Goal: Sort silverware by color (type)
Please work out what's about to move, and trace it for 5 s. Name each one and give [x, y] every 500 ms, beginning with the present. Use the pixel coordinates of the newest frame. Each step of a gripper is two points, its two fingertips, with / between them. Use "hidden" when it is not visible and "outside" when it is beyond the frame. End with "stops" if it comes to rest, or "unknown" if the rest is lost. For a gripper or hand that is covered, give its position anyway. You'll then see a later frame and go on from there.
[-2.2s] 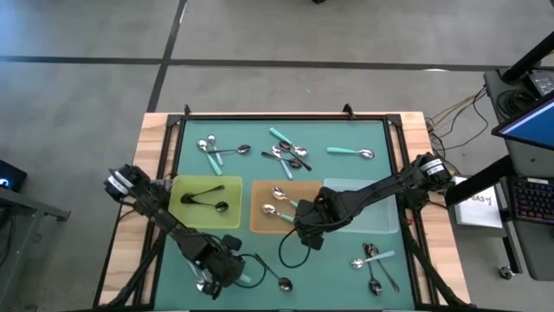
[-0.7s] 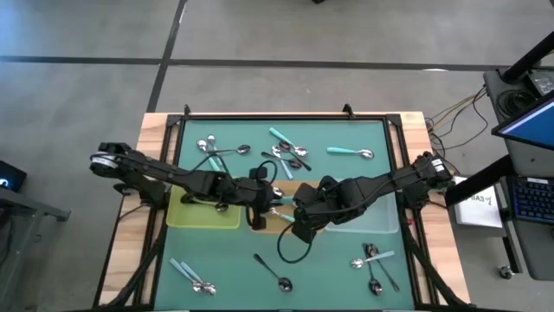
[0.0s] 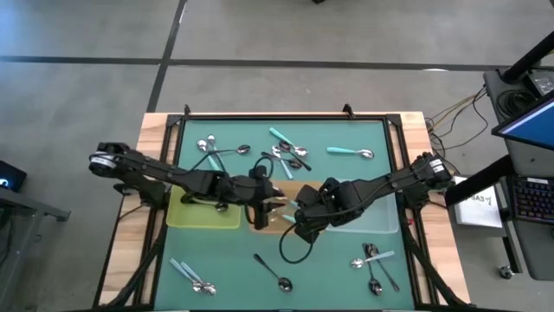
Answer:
light blue-handled spoon: [198, 278] [198, 278] [198, 278] [198, 278] [202, 276] [220, 268] [232, 250] [238, 217] [244, 205] [251, 206] [273, 198]
robot's left gripper: [284, 196]/[285, 203] [250, 236]/[249, 243] [208, 270]/[206, 278] [192, 272]/[191, 280] [196, 270]/[196, 276] [205, 268]/[205, 269] [241, 251]/[241, 252] [243, 214]/[244, 215] [248, 206]/[248, 206] [253, 211]/[254, 211] [255, 208]/[255, 209]
robot's right gripper: [307, 214]/[312, 206] [308, 218]/[313, 210] [310, 234]/[315, 225] [311, 238]/[316, 229] [311, 238]/[315, 229] [310, 239]/[314, 230] [297, 225]/[302, 217] [255, 224]/[260, 216] [247, 221]/[252, 212] [246, 215]/[251, 207] [248, 210]/[249, 208]

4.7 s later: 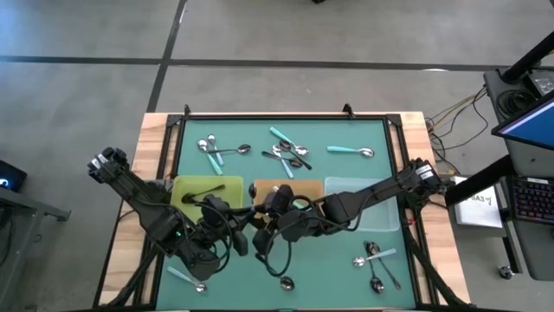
light blue-handled spoon: [253, 206] [286, 193] [319, 180] hidden hidden [354, 205] [354, 205] [353, 206] [352, 207] [351, 209] [351, 212]
light blue-handled spoon: [374, 257] [374, 257] [374, 257] [374, 257] [374, 257] [374, 257] [374, 257] hidden hidden [369, 230] [361, 216]
black spoon: [385, 265] [385, 265] [385, 265] [385, 265] [385, 265] [385, 265] [385, 265] [386, 267] [382, 272] stops
robot's left gripper: [254, 210]/[255, 211] [254, 207]/[256, 209] [251, 209]/[258, 220] stops
robot's right gripper: [246, 214]/[251, 206] [249, 208]/[249, 207] [303, 188]/[303, 187] [360, 196]/[361, 195] [358, 208]/[362, 205] [359, 243]/[364, 235] [377, 258]/[379, 249] [377, 265]/[378, 256] [372, 264]/[372, 262] [371, 265]/[371, 265] [364, 209]/[364, 208]

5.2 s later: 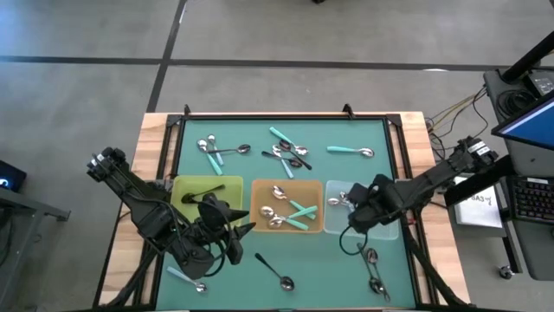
light blue-handled spoon: [357, 206] [349, 207] [343, 208] stops
light blue-handled spoon: [187, 279] hidden hidden hidden hidden hidden [252, 235] [271, 224] [283, 215] [285, 212] [288, 209]
robot's left gripper: [250, 213]/[255, 222] [217, 254]/[222, 262] [186, 286]/[187, 296] [195, 281]/[194, 289] [196, 281]/[195, 286] [203, 282]/[203, 282] [244, 242]/[244, 242] [276, 212]/[276, 212] [285, 203]/[285, 203] [286, 201]/[286, 201] [290, 196]/[290, 196]
robot's right gripper: [362, 204]/[364, 201] [354, 215]/[359, 209] [340, 223]/[344, 216] [339, 223]/[343, 217] [338, 222]/[341, 216] [333, 222]/[337, 216] [316, 227]/[320, 221] [300, 226]/[301, 220] [291, 227]/[294, 219] [286, 219]/[288, 212] [284, 215]/[286, 210]

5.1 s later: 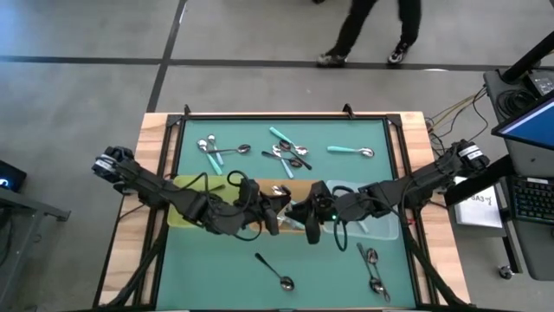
light blue-handled spoon: [288, 208] [293, 202] [354, 191] [352, 194] stops
robot's left gripper: [290, 196]/[290, 196] [292, 201]/[293, 202] [292, 203]/[294, 206] [280, 199]/[282, 202] [254, 167]/[256, 170] [227, 141]/[230, 143] [224, 145]/[226, 147] [228, 139]/[230, 141] [223, 151]/[225, 154] [225, 147]/[227, 150] [225, 146]/[227, 149]
robot's right gripper: [284, 212]/[285, 209] [290, 206]/[290, 205] [356, 194]/[357, 193] [355, 201]/[361, 195] [349, 202]/[357, 196] [342, 185]/[351, 182] [338, 176]/[346, 174] [338, 172]/[347, 169] stops

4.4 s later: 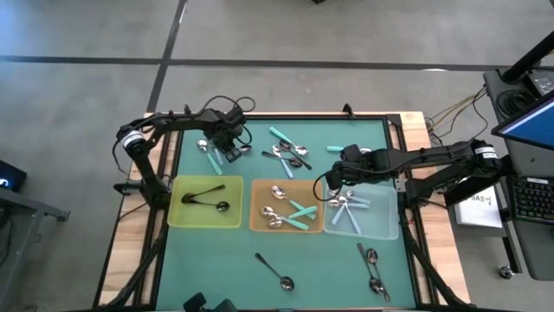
black spoon: [230, 150] [230, 149] [230, 149] [226, 153] [216, 180] [206, 197] [202, 204] stops
robot's left gripper: [225, 147]/[227, 149] [225, 147]/[227, 149] [225, 151]/[227, 153] [225, 148]/[225, 148] [209, 185]/[209, 185] [199, 198]/[200, 200] [215, 195]/[218, 200] [220, 186]/[222, 191] [213, 174]/[215, 180] [211, 169]/[214, 175] [209, 169]/[211, 175]
robot's right gripper: [339, 171]/[347, 168] [338, 171]/[345, 168] [338, 171]/[345, 168] [338, 171]/[345, 168] [336, 170]/[343, 167] [330, 170]/[336, 166] [317, 158]/[323, 154] [296, 145]/[304, 141] [290, 145]/[297, 141] [290, 145]/[297, 142] [292, 147]/[293, 147]

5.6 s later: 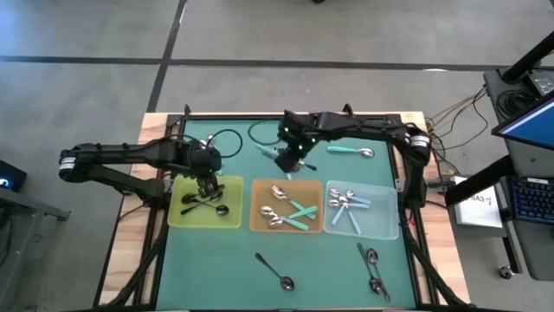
mint-handled spoon: [279, 158] [281, 176] [282, 194] [284, 209] stops
light blue-handled spoon: [216, 150] hidden hidden hidden hidden [216, 150] [216, 151] [248, 127] [263, 117] [271, 108] [274, 105]
robot's left gripper: [210, 169]/[212, 175] [216, 168]/[220, 173] [217, 167]/[221, 172] [211, 149]/[216, 153] [214, 150]/[219, 153] [215, 155]/[220, 156] [218, 156]/[220, 156] [247, 141]/[248, 141] [269, 124]/[269, 124] [274, 112]/[274, 112] [278, 109]/[279, 109]
robot's right gripper: [285, 160]/[285, 160] [288, 205]/[288, 205] [296, 212]/[298, 207] [298, 194]/[301, 187] [300, 169]/[304, 163] [306, 153]/[309, 147] [310, 143]/[314, 137] [308, 142]/[312, 137] [289, 143]/[293, 140] [271, 123]/[275, 121] [273, 119]/[277, 117]

